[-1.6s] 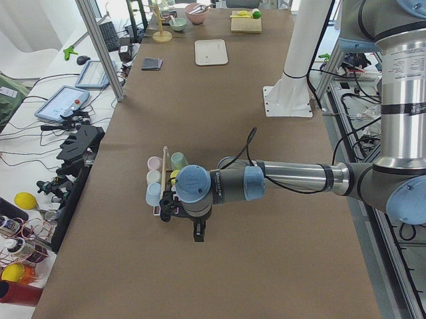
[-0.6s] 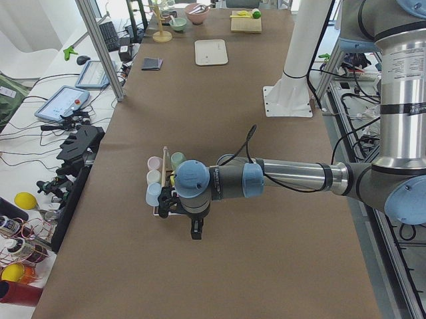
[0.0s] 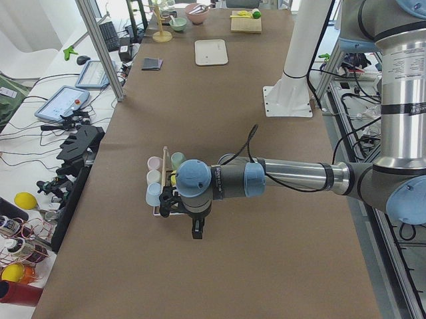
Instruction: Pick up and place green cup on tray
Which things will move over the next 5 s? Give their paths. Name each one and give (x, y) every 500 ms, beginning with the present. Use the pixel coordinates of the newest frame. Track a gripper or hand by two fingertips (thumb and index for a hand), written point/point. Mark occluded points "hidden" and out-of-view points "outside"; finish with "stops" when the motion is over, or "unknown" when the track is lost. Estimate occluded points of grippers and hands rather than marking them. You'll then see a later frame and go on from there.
robot's left gripper: (200, 232)/(202, 206) (199, 222)/(202, 197) (196, 205)/(203, 184) (194, 185)/(206, 168) (190, 165)/(205, 154) (183, 156)/(202, 151) (184, 150)/(205, 150) (180, 139)/(200, 146) (177, 139)/(195, 148) (178, 143)/(193, 153) (179, 149)/(194, 158)
robot's right gripper: (215, 9)/(217, 3) (215, 9)/(217, 3) (215, 9)/(217, 3) (213, 9)/(216, 3) (213, 8)/(215, 2) (213, 8)/(216, 2) (212, 9)/(214, 3) (210, 17)/(211, 11) (208, 26)/(210, 20) (209, 33)/(210, 28) (209, 38)/(210, 32)

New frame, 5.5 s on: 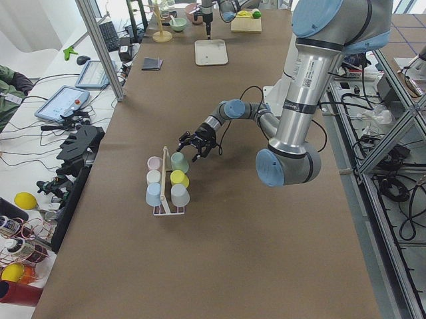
green cup: (180, 162) (180, 162) (180, 162) (179, 163) (177, 162) (176, 159) (175, 158) (175, 142) (175, 125) (175, 108) (179, 106)
cream tray: (211, 52) (211, 52) (211, 52) (211, 52) (210, 54) (205, 64) (200, 76) (206, 85) (212, 94) (218, 103) (218, 102)
robot's left gripper: (178, 152)/(192, 162) (176, 158)/(189, 168) (175, 161)/(188, 170) (175, 161)/(187, 170) (175, 162)/(184, 168) (173, 158)/(182, 165) (173, 155)/(183, 163) (173, 138)/(183, 146) (174, 115)/(183, 124) (172, 104)/(181, 114) (171, 102)/(179, 112)
robot's right gripper: (209, 40)/(209, 35) (209, 42)/(209, 37) (209, 43)/(209, 40) (209, 43)/(209, 42) (209, 43)/(209, 42) (203, 46)/(204, 46) (202, 62)/(202, 62) (207, 77)/(207, 77) (211, 82)/(211, 82) (215, 84)/(215, 84) (217, 82)/(217, 82)

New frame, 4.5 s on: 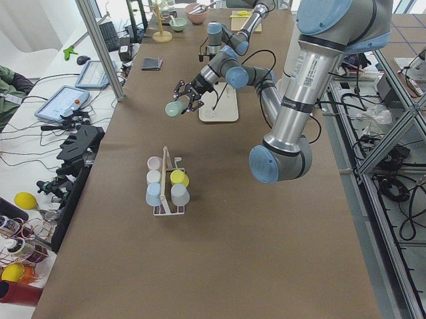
green cup: (175, 108) (179, 106) (182, 104) (196, 94) (203, 90) (210, 87) (215, 85) (213, 89) (213, 93) (214, 95) (215, 96)
person's hand: outside outside (18, 93)/(22, 98) (1, 92)/(3, 97) outside outside outside outside (4, 95)/(8, 100) outside outside
robot's left gripper: (172, 104)/(181, 114) (171, 102)/(179, 112) (178, 98)/(186, 107) (194, 86)/(203, 91) (212, 72)/(222, 75) (215, 72)/(225, 72) (210, 81)/(220, 79) (207, 86)/(216, 84) (208, 90)/(217, 88) (210, 89)/(219, 87) (209, 92)/(221, 89)
robot's right gripper: (215, 84)/(215, 84) (217, 82)/(217, 82) (218, 76)/(219, 73) (214, 55)/(215, 51) (216, 32)/(215, 27) (214, 23)/(214, 18) (213, 16)/(213, 10) (214, 14)/(214, 8) stops

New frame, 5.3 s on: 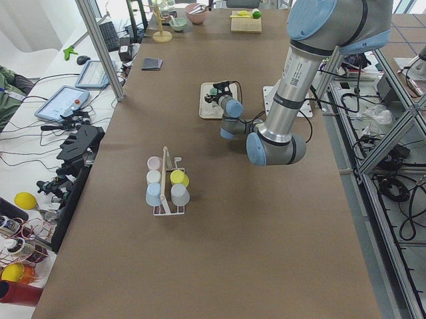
robot's left gripper: (208, 95)/(222, 91) (208, 92)/(222, 89) (205, 85)/(219, 82) (192, 86)/(206, 83) (182, 98)/(195, 97) (177, 108)/(189, 109) (176, 107)/(189, 104) (168, 118)/(180, 108) (167, 154)/(175, 137) (186, 203)/(194, 182) (202, 238)/(206, 213)

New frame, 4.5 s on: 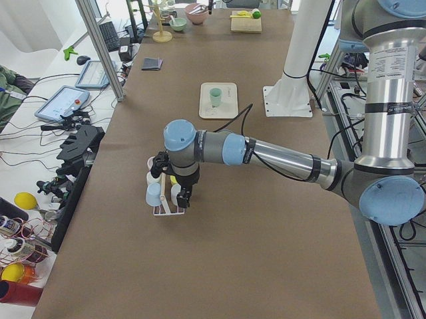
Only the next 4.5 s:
robot's left gripper: (185, 201)/(193, 180) (202, 238)/(206, 213) (202, 236)/(205, 210) (200, 231)/(204, 206) stops

